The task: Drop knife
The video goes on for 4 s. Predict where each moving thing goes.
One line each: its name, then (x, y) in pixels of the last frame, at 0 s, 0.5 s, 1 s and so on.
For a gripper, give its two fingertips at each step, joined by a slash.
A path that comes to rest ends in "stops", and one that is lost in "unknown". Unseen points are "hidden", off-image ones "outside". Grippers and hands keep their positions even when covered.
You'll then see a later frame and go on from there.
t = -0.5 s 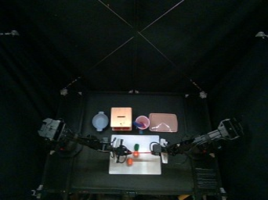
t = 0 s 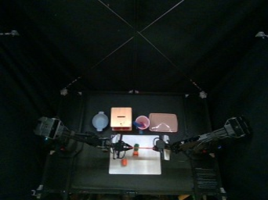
red plastic knife: (145, 148) (148, 147) (150, 146) (154, 146) (161, 144) (160, 144) (156, 145) (155, 147) (154, 149)
orange toy carrot piece: (124, 162) (126, 162) (128, 162) (130, 162) (133, 162) (129, 162) (129, 162) stops
robot's left gripper: (131, 149)/(130, 152) (132, 146)/(130, 153) (131, 143)/(131, 152) (130, 140)/(130, 149) stops
robot's right gripper: (154, 150)/(154, 149) (155, 149)/(155, 148) (158, 147)/(158, 147) (164, 151)/(164, 150) (168, 151)/(169, 151) (165, 153)/(168, 153) (158, 157)/(163, 157) (157, 160)/(163, 160) (156, 164)/(163, 162)

